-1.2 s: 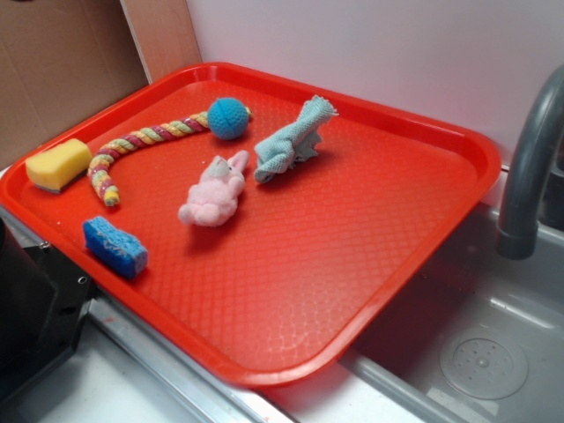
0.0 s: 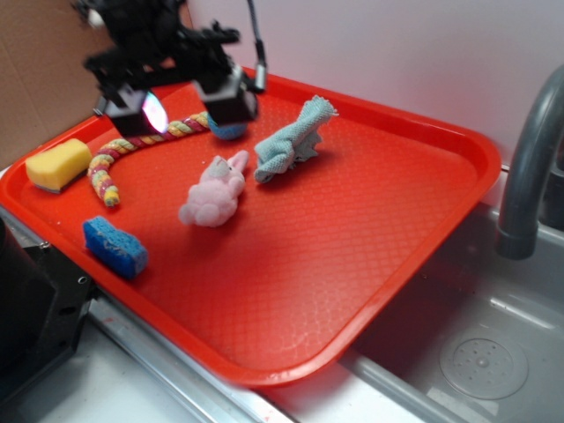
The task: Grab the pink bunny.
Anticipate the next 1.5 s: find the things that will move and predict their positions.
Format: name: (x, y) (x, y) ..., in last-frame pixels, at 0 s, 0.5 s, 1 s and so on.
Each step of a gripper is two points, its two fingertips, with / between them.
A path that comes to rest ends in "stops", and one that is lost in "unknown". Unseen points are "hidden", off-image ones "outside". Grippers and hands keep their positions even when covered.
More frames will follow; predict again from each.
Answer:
pink plush bunny: (214, 190) (205, 178) (161, 116) (116, 54)
robot's right gripper: (173, 137)/(245, 125) (189, 195)/(256, 194) (200, 202)/(249, 206) (142, 92)/(180, 96)

